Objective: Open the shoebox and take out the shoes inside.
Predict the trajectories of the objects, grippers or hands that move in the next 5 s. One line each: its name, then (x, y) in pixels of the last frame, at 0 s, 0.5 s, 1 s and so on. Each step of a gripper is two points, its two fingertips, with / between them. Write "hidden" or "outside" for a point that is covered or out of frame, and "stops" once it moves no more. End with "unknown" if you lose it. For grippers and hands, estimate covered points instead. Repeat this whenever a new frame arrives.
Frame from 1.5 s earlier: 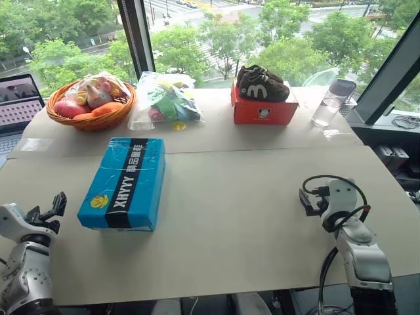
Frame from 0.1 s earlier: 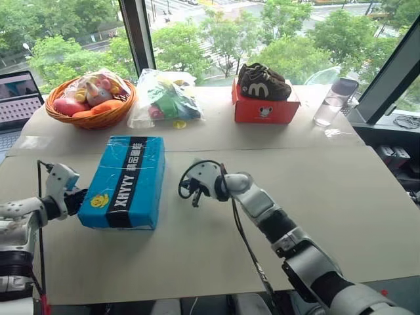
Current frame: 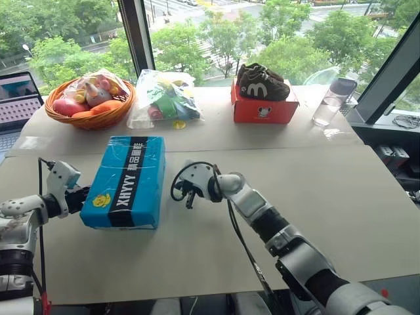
blue shoebox: (126, 183) (158, 181) (190, 179) (193, 179) (190, 179) (188, 175) (185, 171) (158, 172) (156, 180) stops
left gripper: (96, 189)/(94, 192) (132, 184)/(131, 187) (168, 179)/(167, 182) (140, 188)/(138, 191) (131, 202)/(130, 204) (116, 202)/(114, 204) (90, 198)/(89, 201) (85, 209)/(84, 212) (92, 198)/(91, 201) (108, 182)/(108, 185) (118, 186)/(117, 188)
right gripper: (174, 187)/(174, 184) (196, 186)/(196, 184) (218, 186)/(218, 183) (223, 183)/(223, 180) (220, 179)/(220, 176) (212, 168)/(212, 166) (202, 157)/(202, 154) (127, 143)/(127, 140) (118, 129)/(118, 126) (171, 156)/(171, 153) (176, 178)/(177, 172)

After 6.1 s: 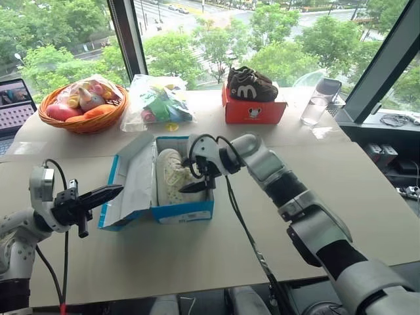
white shoe: (173, 180) (171, 178) (169, 175) (164, 163) (159, 151) (198, 128) (256, 147) (256, 157) stops
white shoe: (197, 180) (196, 178) (195, 178) (192, 177) (188, 176) stops
left gripper: (123, 186)/(122, 189) (127, 187)/(126, 190) (130, 188)/(129, 190) (131, 188)/(130, 191) (132, 188)/(131, 191) (133, 188)/(132, 191) stops
right gripper: (178, 191)/(182, 163) (177, 186)/(180, 165) (175, 178)/(179, 165) (171, 160)/(173, 151) (167, 142)/(168, 138) (205, 120)/(206, 117) (261, 145)/(262, 139) (244, 159)/(246, 148) (197, 169)/(200, 154) (175, 177)/(176, 164) (176, 178)/(177, 169)

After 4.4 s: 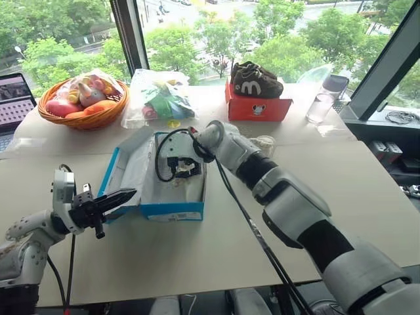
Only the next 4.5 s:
white shoe: (188, 176) (189, 177) (185, 169) (181, 161) (209, 147) (262, 148) (303, 149) (297, 174) (297, 179) (299, 179)
left gripper: (136, 190)/(135, 192) (136, 189)/(135, 192) (136, 188)/(135, 191) (136, 188)/(135, 190) (135, 186)/(134, 189) (133, 183)/(132, 186) (131, 180)/(131, 184) (128, 178)/(127, 181) (126, 175)/(125, 177) (126, 170)/(125, 173)
right gripper: (174, 177)/(176, 162) (178, 181)/(178, 172) (171, 164)/(171, 158) (164, 147)/(164, 143) (200, 125)/(201, 122) (258, 127)/(260, 124) (306, 129)/(308, 126) (297, 160)/(299, 157) (298, 152)/(308, 146) (302, 135)/(320, 126)

